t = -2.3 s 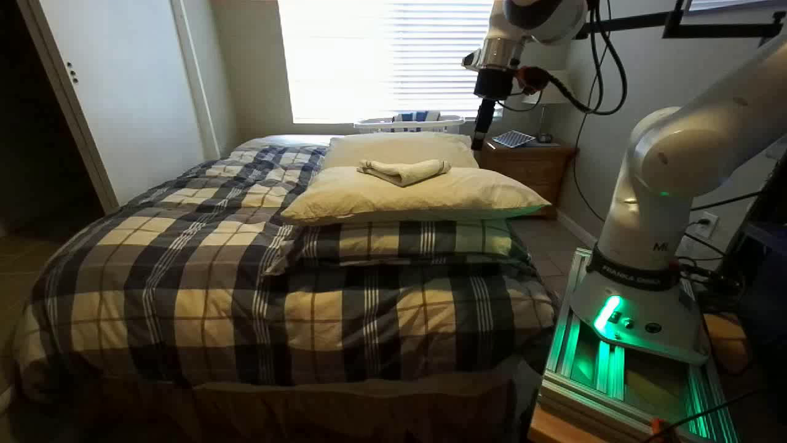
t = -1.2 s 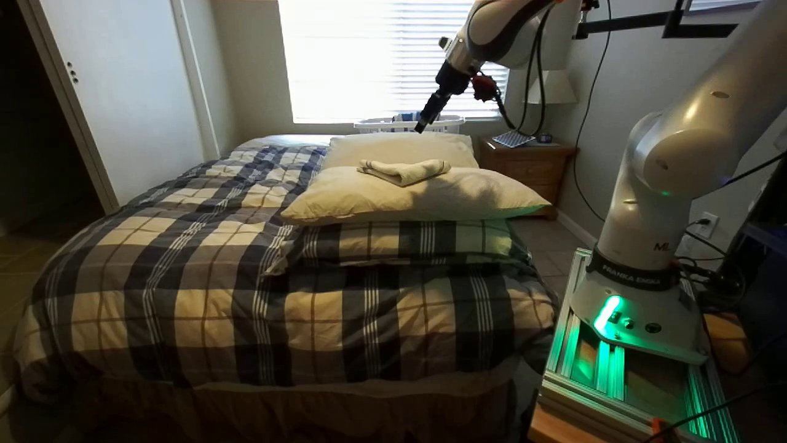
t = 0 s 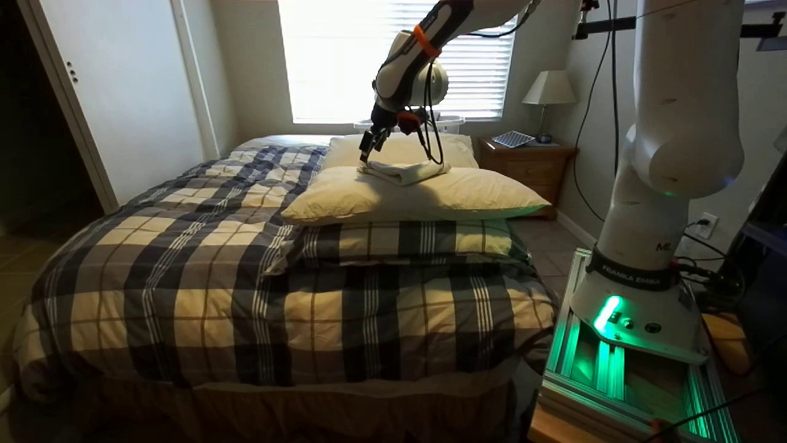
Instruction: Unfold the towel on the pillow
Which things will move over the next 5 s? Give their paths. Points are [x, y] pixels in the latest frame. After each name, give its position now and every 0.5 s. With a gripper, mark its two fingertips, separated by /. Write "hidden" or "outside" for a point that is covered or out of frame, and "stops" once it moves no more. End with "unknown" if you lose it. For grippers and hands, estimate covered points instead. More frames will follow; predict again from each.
white towel with dark stripes: [403, 172] [403, 172] [403, 172] [406, 174] [409, 176] [414, 176] [423, 173] [433, 179] [437, 192] stops
gripper: [377, 149]/[364, 160] [366, 161]/[358, 166] [365, 164]/[364, 164] [371, 163]/[371, 163] [395, 158]/[395, 158] [428, 160]/[428, 160] [460, 154]/[460, 155] [486, 158]/[486, 158] [496, 155]/[495, 154] [478, 148]/[474, 151] [471, 153]/[467, 156]

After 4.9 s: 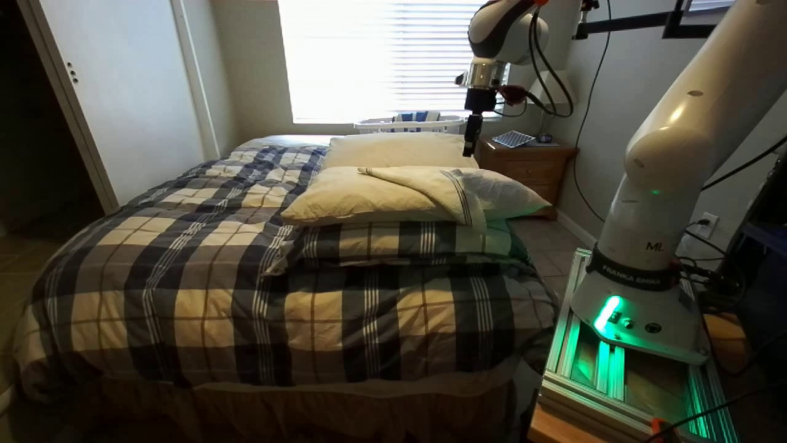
gripper: [471, 153]/[468, 156] [468, 157]/[465, 162] [464, 162]/[459, 169] [460, 164]/[456, 169] [454, 169]/[453, 171] [451, 168]/[451, 168] [452, 164]/[449, 166] [453, 167]/[449, 171] [449, 170]/[448, 171] [448, 168]/[448, 168] [442, 160]/[441, 160]

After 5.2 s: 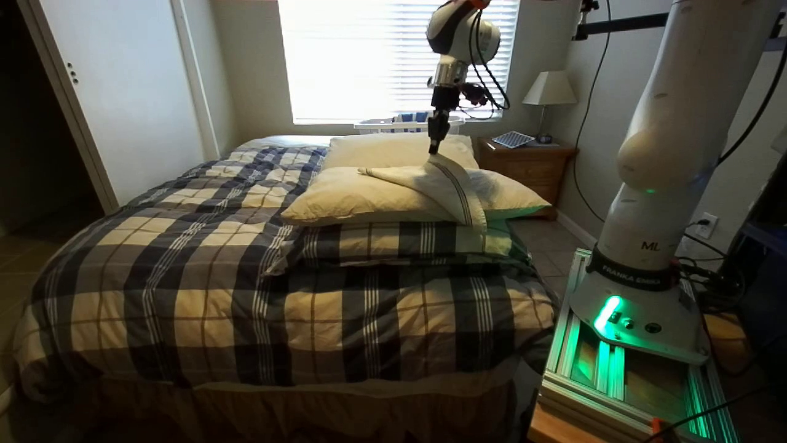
white towel with dark stripes: [437, 187] [431, 184] [424, 186] [422, 200] [422, 202] [422, 202] [422, 202] [422, 202] [422, 202] [423, 200] [426, 195]
gripper: [435, 154]/[434, 154] [417, 147]/[417, 146] [401, 150]/[400, 150] [393, 156]/[390, 153] [404, 150]/[394, 140] [438, 144]/[427, 140] [456, 161]/[447, 160] [459, 173]/[450, 174] [456, 175]/[449, 176] [450, 173]/[449, 173] [449, 164]/[448, 164]

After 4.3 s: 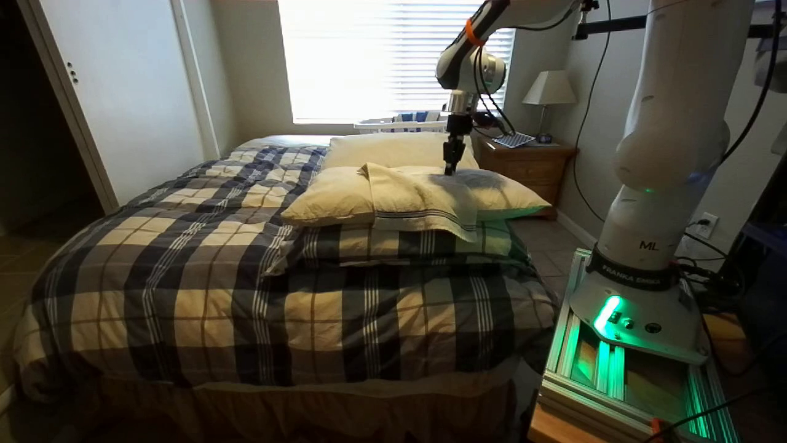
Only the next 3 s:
white towel with dark stripes: [422, 202] [425, 197] [429, 191] [436, 184] stops
gripper: [452, 174]/[449, 175] [450, 168]/[449, 168] [452, 155]/[451, 155] [458, 148]/[457, 148] [464, 145]/[461, 146] [466, 133]/[455, 136] [453, 107]/[436, 111]

